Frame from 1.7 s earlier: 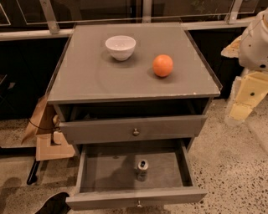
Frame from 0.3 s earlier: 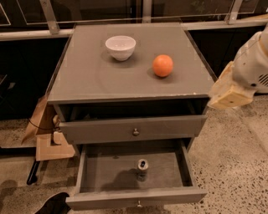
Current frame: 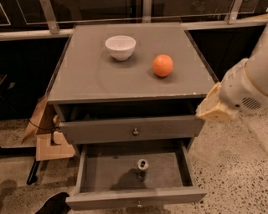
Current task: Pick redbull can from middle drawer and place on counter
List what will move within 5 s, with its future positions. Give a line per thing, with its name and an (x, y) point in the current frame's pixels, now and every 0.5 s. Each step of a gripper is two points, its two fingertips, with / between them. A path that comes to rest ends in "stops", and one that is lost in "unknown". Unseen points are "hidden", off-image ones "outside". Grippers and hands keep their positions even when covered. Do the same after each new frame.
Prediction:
robot gripper with yellow fingers: (197, 116)/(197, 110) (187, 126)/(187, 121) (180, 138)/(181, 133) (175, 150)/(176, 146) (169, 165)/(170, 161) (169, 166)/(169, 162) (166, 169)/(166, 165) (162, 174)/(163, 166) (158, 182)/(162, 161) (156, 186)/(162, 156) (151, 183)/(158, 157)

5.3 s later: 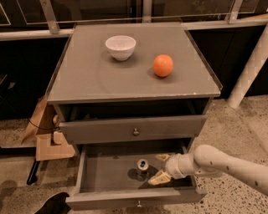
redbull can: (142, 170) (142, 170) (142, 170) (142, 170) (142, 170) (142, 170) (142, 170) (143, 160) (145, 142) (145, 139) (145, 136)
robot gripper with yellow fingers: (148, 182)/(155, 157) (144, 182)/(151, 157) (139, 182)/(146, 157) (136, 180)/(142, 157) (134, 176)/(138, 159) (135, 174)/(137, 160) (135, 172)/(137, 160) (135, 162)/(138, 149) (136, 142)/(139, 129) (135, 139)/(138, 126) (135, 136)/(138, 122)

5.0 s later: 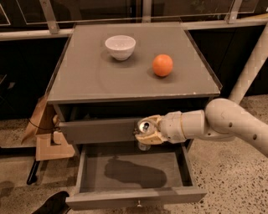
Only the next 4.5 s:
redbull can: (145, 136) (143, 121) (142, 106) (139, 91) (132, 78) (128, 74) (125, 72) stops
robot gripper with yellow fingers: (135, 136)/(138, 122) (132, 119)/(137, 105) (130, 103)/(136, 88) (126, 87)/(133, 73) (120, 72)/(128, 60) (116, 67)/(123, 56) (113, 65)/(120, 54) stops

